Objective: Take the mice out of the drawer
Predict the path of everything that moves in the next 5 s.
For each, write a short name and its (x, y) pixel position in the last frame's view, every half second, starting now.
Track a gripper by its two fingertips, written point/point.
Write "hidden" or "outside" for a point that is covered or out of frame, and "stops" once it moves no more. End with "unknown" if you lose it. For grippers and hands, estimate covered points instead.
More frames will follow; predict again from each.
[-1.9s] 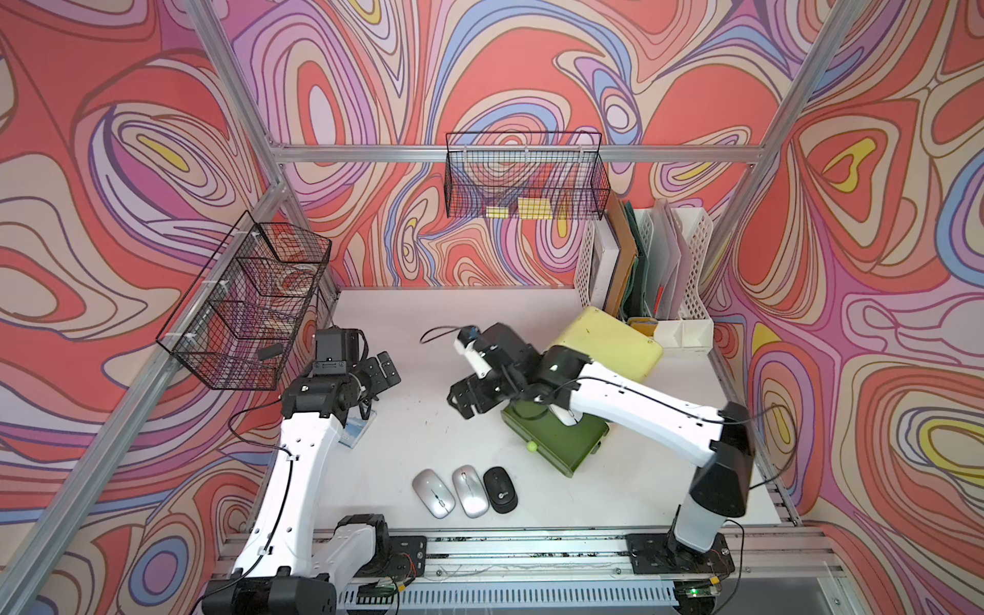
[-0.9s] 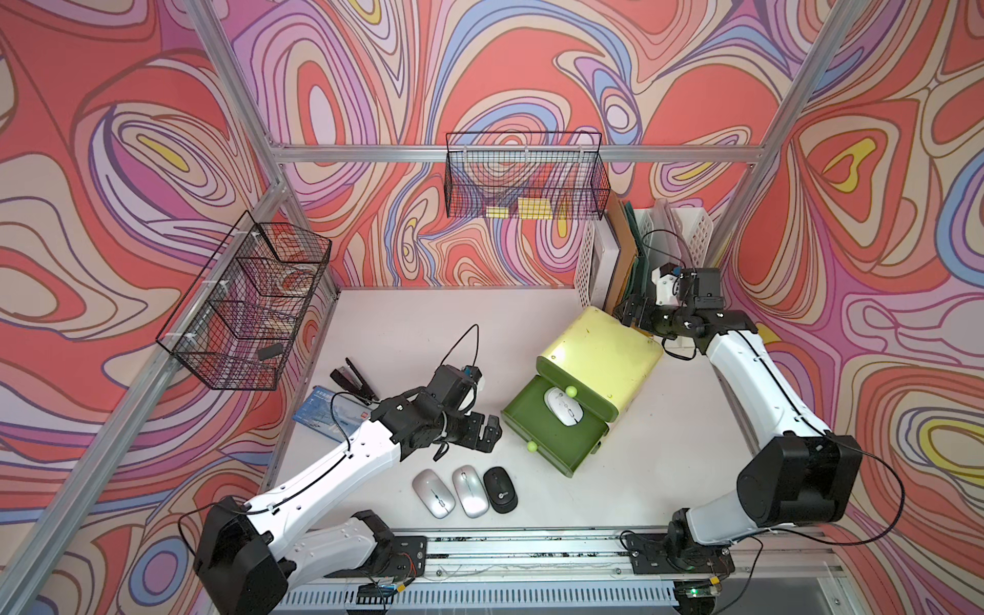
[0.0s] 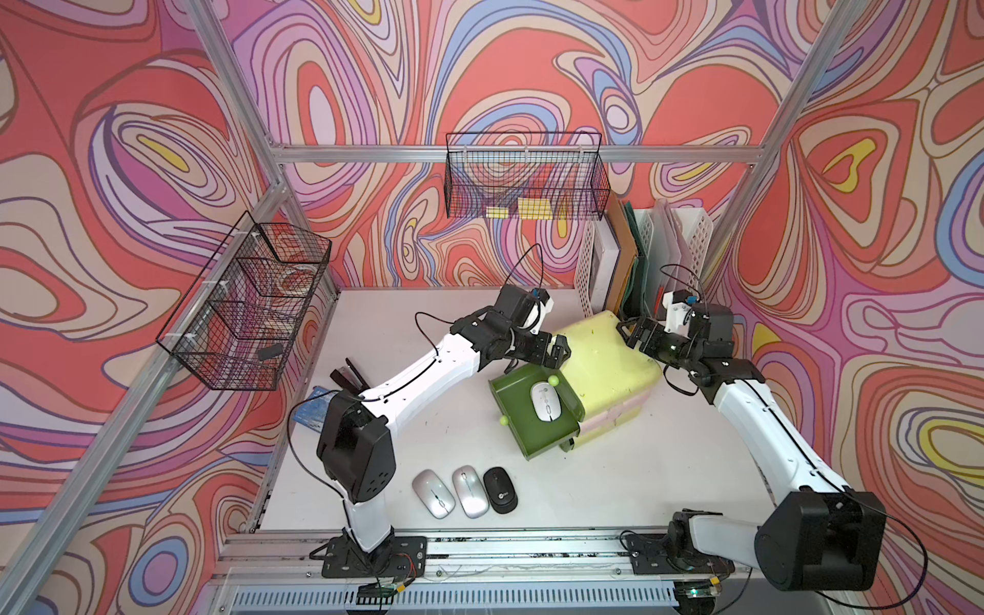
green drawer: (537, 409) (523, 397) (524, 396) (524, 395) (521, 391) (521, 387) (521, 387) (521, 386) (522, 386) (562, 382) (577, 380)
robot's left gripper: (536, 346)/(570, 355) (501, 337)/(537, 344) (494, 377)/(529, 389) (508, 381)/(541, 397) (515, 380)/(539, 392) (515, 382)/(534, 390) (511, 387)/(522, 393) (470, 358)/(482, 363) (457, 390)/(468, 392) (511, 382)/(523, 384) (522, 383)/(533, 384)

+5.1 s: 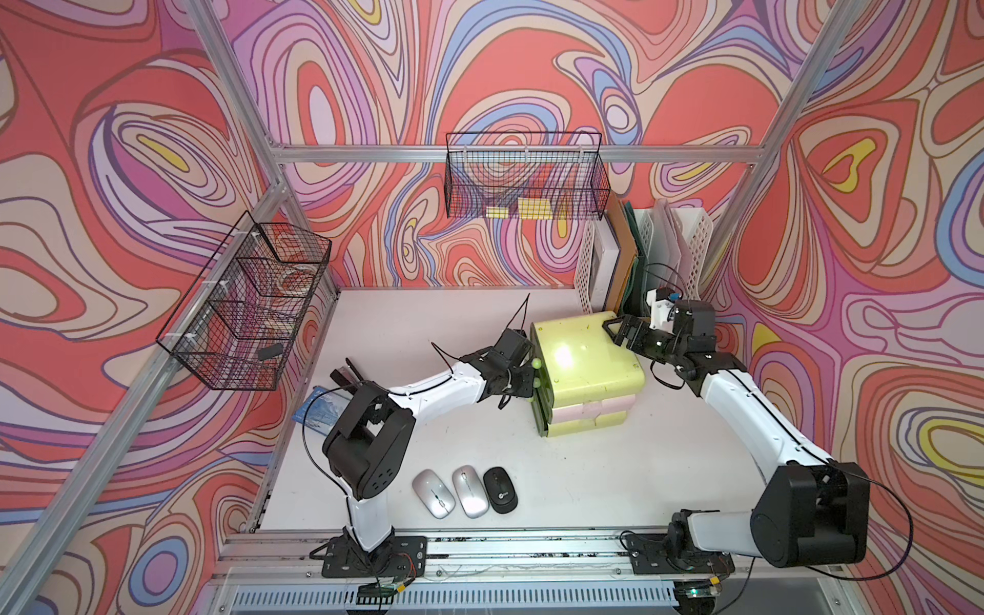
robot's left gripper: (522, 383)/(533, 385) (481, 399)/(492, 399) (499, 432)/(509, 431) (486, 443)/(505, 439) (470, 441)/(495, 436) (475, 409)/(502, 408) (514, 406)/(526, 406) (523, 400)/(536, 400) (528, 397)/(538, 396) (530, 400)/(533, 399) (519, 390)/(529, 384)

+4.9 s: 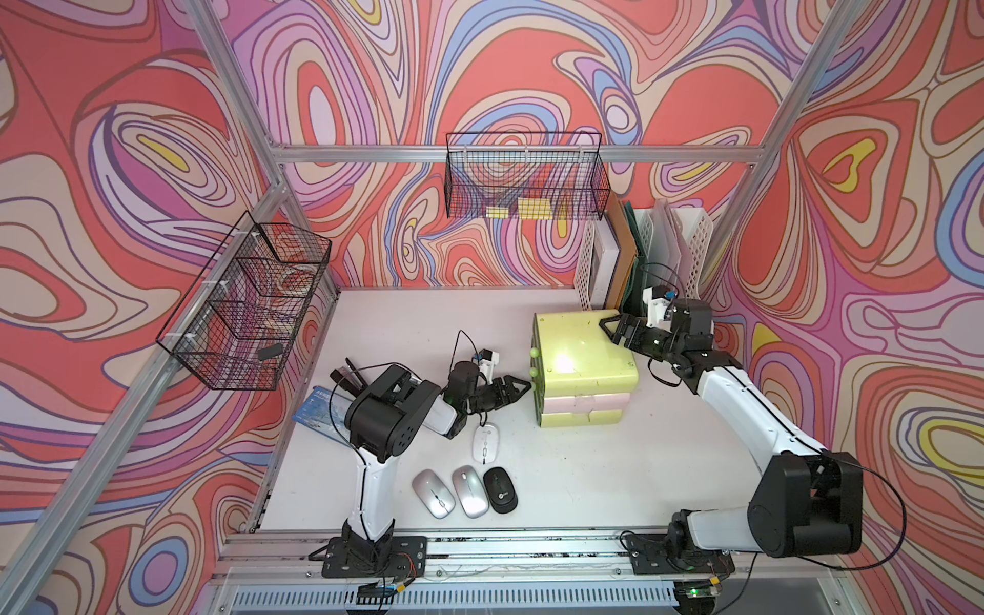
green drawer: (577, 387) (577, 387) (577, 387) (568, 388) (547, 389) (545, 390) (544, 391) (551, 391) (556, 391) (555, 389) (547, 387)
robot's left gripper: (519, 393)/(530, 387) (523, 391)/(532, 385) (528, 389)/(534, 386) (527, 390)/(530, 388) (503, 390)/(508, 388) (478, 399)/(500, 393) (498, 378)/(516, 378) (505, 384)/(506, 385) (505, 388)/(515, 390) (515, 385)/(525, 387) (509, 382)/(510, 382)

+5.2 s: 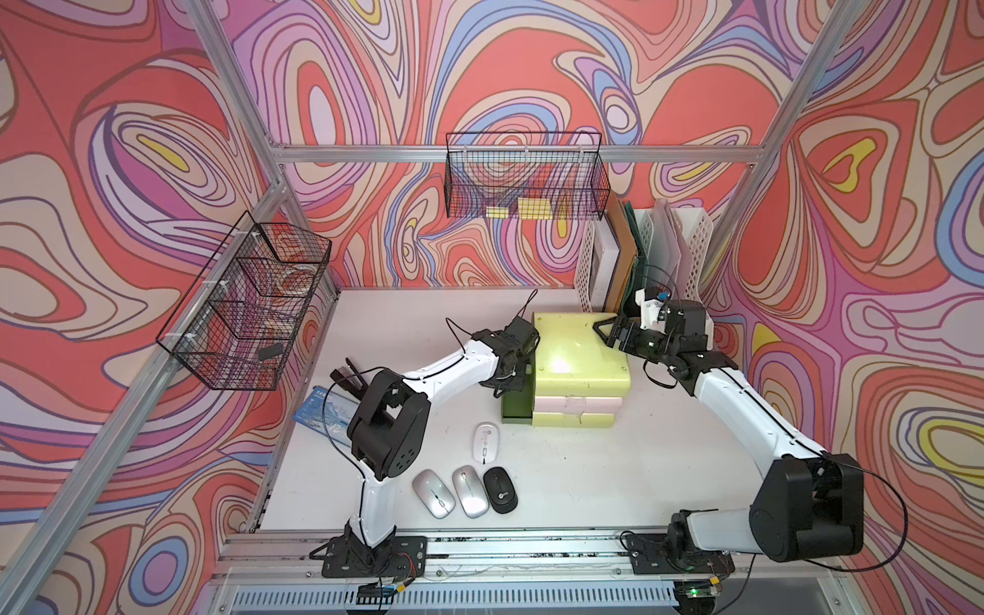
green drawer: (543, 387) (558, 389) (570, 387) (552, 386) (532, 384) (514, 382) (504, 381) stops
robot's left gripper: (504, 383)/(505, 383) (523, 383)/(524, 383) (541, 379)/(543, 380) (512, 376)/(513, 377) (487, 374)/(489, 374) (475, 372)/(476, 373) (468, 369)/(469, 369) (474, 360)/(499, 366) (507, 393)/(530, 399) (510, 390)/(532, 396) (511, 381)/(533, 390)
robot's right gripper: (595, 327)/(618, 336) (598, 326)/(622, 335) (616, 326)/(645, 336) (602, 328)/(628, 337) stops

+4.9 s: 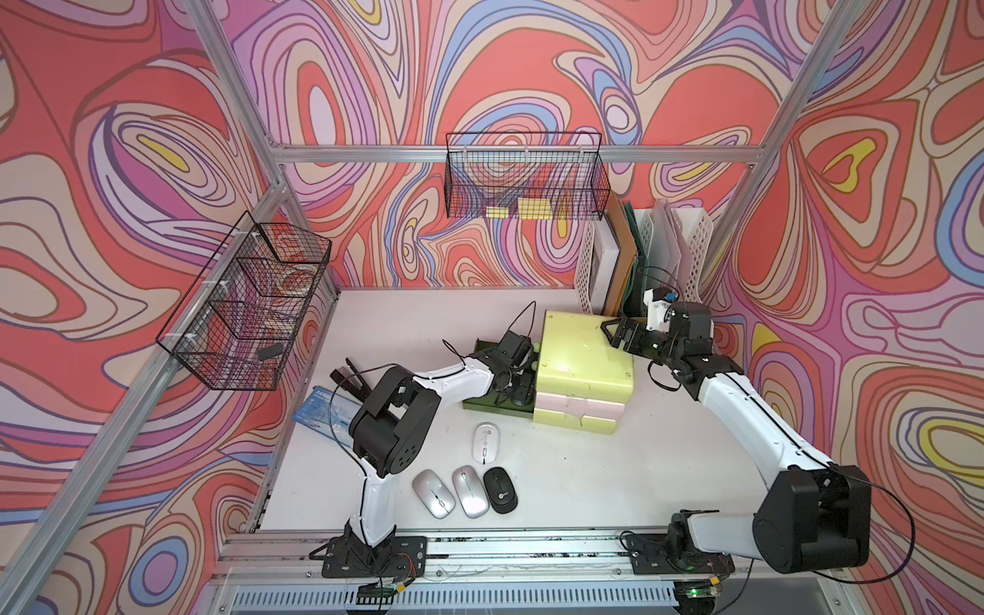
black mouse: (524, 394) (524, 392) (521, 392) (515, 392) (491, 399) (463, 408) (443, 421) (449, 447) stops
robot's left gripper: (511, 383)/(533, 391) (516, 374)/(535, 381) (514, 376)/(532, 384) (510, 378)/(530, 387) (513, 387)/(524, 392) (497, 364)/(508, 369) (440, 420)/(452, 420) (447, 437)/(457, 434) (438, 433)/(463, 424) (443, 361)/(473, 362) (491, 346)/(515, 355)

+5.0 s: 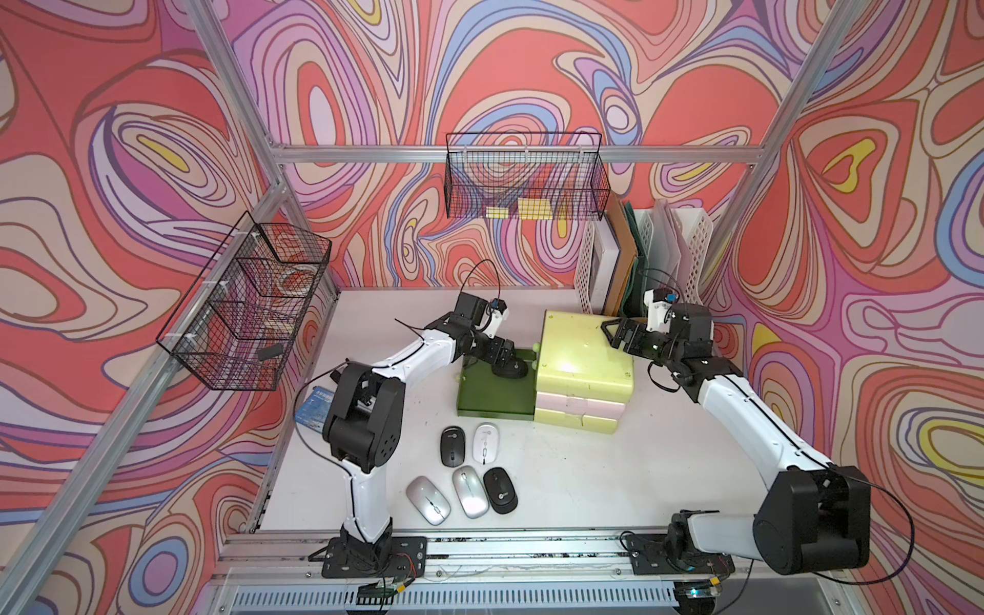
black mouse: (510, 367) (510, 367) (513, 369) (514, 369) (515, 368) (505, 365) (476, 362) (447, 359) (449, 373) (463, 378) (450, 389)
robot's left gripper: (491, 346)/(515, 355) (500, 355)/(522, 363) (496, 369)/(517, 377) (496, 372)/(517, 381) (502, 351)/(523, 368) (509, 359)/(526, 374) (494, 352)/(510, 365) (445, 339)/(468, 348) (439, 372)/(460, 376) (459, 372)/(480, 379) (448, 377)/(470, 383)

